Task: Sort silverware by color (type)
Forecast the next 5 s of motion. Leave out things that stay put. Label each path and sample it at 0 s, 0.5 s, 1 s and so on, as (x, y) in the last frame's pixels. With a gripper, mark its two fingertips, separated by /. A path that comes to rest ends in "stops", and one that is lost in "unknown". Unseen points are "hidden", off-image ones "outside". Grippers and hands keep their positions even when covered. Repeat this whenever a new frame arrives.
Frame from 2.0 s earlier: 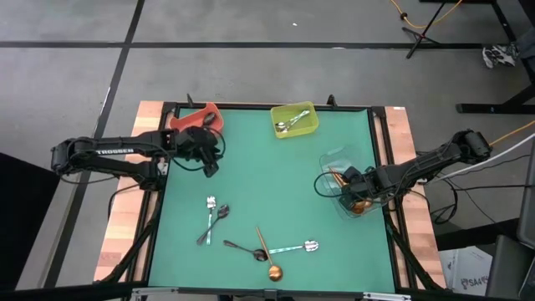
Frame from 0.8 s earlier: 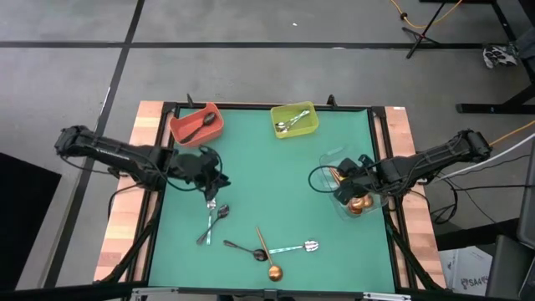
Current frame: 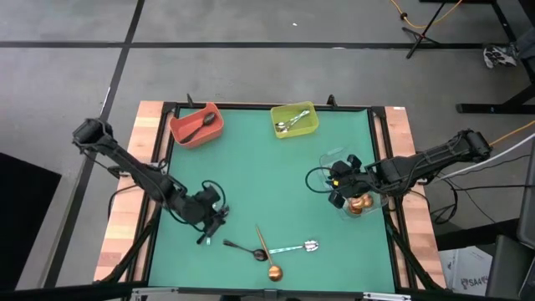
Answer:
black spoon: (214, 223) (214, 223) (214, 223) (214, 223) (213, 223) (212, 222) (211, 222) (215, 214) (220, 190) (221, 156) (210, 134)
robot's left gripper: (223, 218)/(226, 222) (221, 221)/(224, 225) (216, 217)/(219, 221) (215, 217)/(218, 221) (215, 217)/(219, 221) (216, 217)/(218, 221) (217, 219)/(217, 220) (221, 213)/(221, 214) (229, 189)/(229, 190) (228, 153)/(228, 154) (215, 126)/(216, 127)

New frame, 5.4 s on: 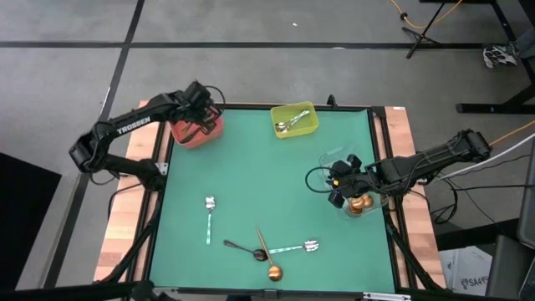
robot's left gripper: (202, 114)/(203, 114) (200, 113)/(201, 114) (203, 121)/(203, 121) (202, 124)/(202, 124) (200, 124)/(201, 125) (200, 124)/(201, 125) (200, 123)/(201, 125) (199, 122)/(203, 126) (199, 122)/(203, 126) (199, 122)/(203, 126) (199, 114)/(203, 117)

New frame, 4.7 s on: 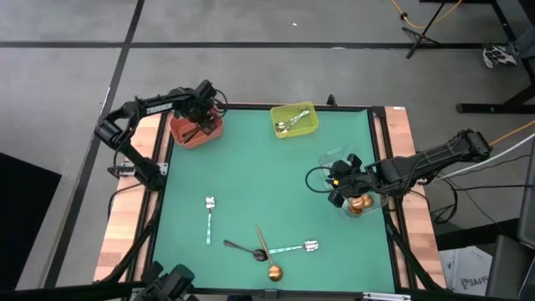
robot's left gripper: (199, 119)/(202, 123) (202, 112)/(206, 116) (215, 125)/(219, 129) (223, 151)/(227, 155) (217, 178)/(221, 182) (211, 199)/(214, 204) (209, 208)/(207, 215) (211, 211)/(206, 217) (214, 216)/(208, 219) stops

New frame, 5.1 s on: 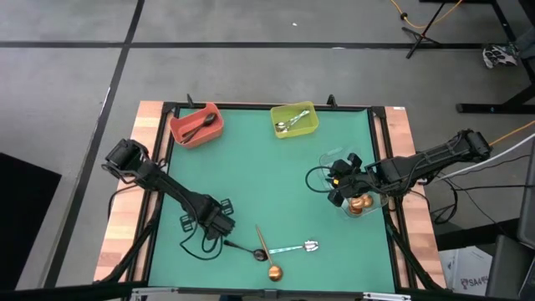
silver spoon with patterned handle: (211, 219) (222, 216) (239, 208) (261, 188) (282, 167) (292, 161) stops
robot's left gripper: (211, 217)/(210, 218) (218, 214)/(217, 215) (240, 207)/(240, 208) (268, 185)/(268, 186) (284, 167)/(284, 168) (292, 161)/(293, 162) stops
robot's right gripper: (326, 179)/(328, 176) (326, 179)/(328, 176) (323, 180)/(325, 177) (315, 180)/(317, 177) (308, 169)/(310, 166) (307, 165)/(309, 163) (296, 162)/(298, 160) (297, 156)/(299, 154) (295, 157)/(297, 154) stops

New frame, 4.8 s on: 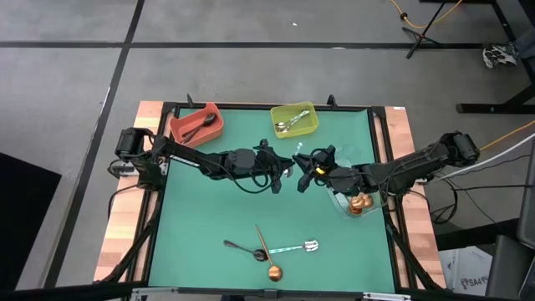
silver spoon with patterned handle: (293, 161) (293, 161) (295, 158) (301, 135) (303, 113) (298, 113) (294, 115) (293, 116) stops
robot's left gripper: (294, 162)/(295, 163) (294, 162)/(295, 163) (294, 159)/(295, 162) (289, 163)/(291, 168) (285, 171)/(286, 175) stops
robot's right gripper: (294, 154)/(295, 154) (294, 154)/(295, 154) (297, 151)/(297, 151) (303, 130)/(303, 130) (306, 106)/(306, 106) (300, 107)/(300, 107) (296, 110)/(296, 110) (296, 112)/(296, 112) (294, 113)/(294, 113) stops

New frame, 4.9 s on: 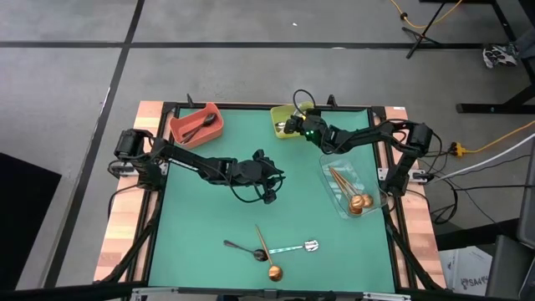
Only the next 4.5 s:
robot's left gripper: (284, 172)/(285, 176) (284, 172)/(285, 176) (284, 172)/(285, 176) (284, 172)/(285, 176) (284, 173)/(285, 177) (284, 172)/(285, 177) (284, 173)/(285, 177) (282, 178)/(283, 182) (275, 202)/(274, 206) (257, 224)/(256, 229)
robot's right gripper: (293, 116)/(293, 116) (293, 116)/(295, 116) (293, 116)/(296, 116) (294, 117)/(297, 116) (297, 120)/(300, 118) (299, 124)/(302, 121) (293, 115)/(296, 113) (289, 124)/(292, 121) (292, 128)/(294, 125) (292, 128)/(294, 125)

